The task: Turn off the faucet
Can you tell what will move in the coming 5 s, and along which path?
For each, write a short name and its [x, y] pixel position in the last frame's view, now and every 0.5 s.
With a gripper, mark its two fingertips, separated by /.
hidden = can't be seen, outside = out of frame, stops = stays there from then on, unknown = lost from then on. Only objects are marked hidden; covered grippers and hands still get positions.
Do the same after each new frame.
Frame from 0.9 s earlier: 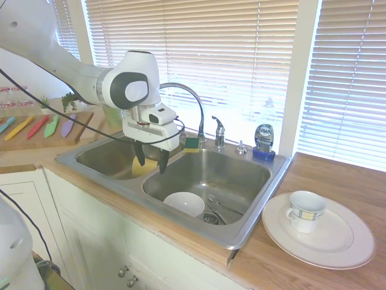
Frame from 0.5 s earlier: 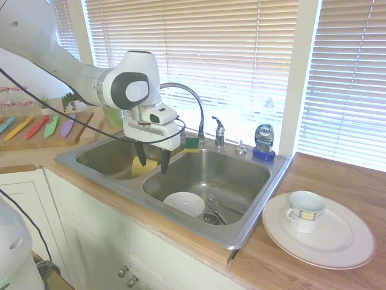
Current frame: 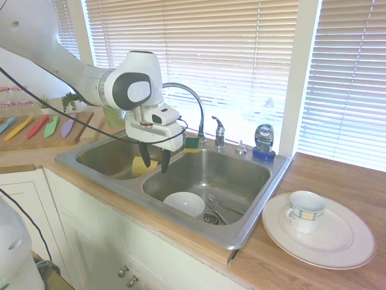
gripper: [165, 170]/[150, 164] [162, 170]/[153, 166] [168, 157]/[166, 157] [193, 128]/[193, 128] [205, 115]/[205, 115] [213, 111]/[213, 111] [216, 114]/[216, 114] [214, 121]/[214, 121] [209, 121]/[209, 121] [191, 141]/[191, 141] [164, 159]/[164, 159]

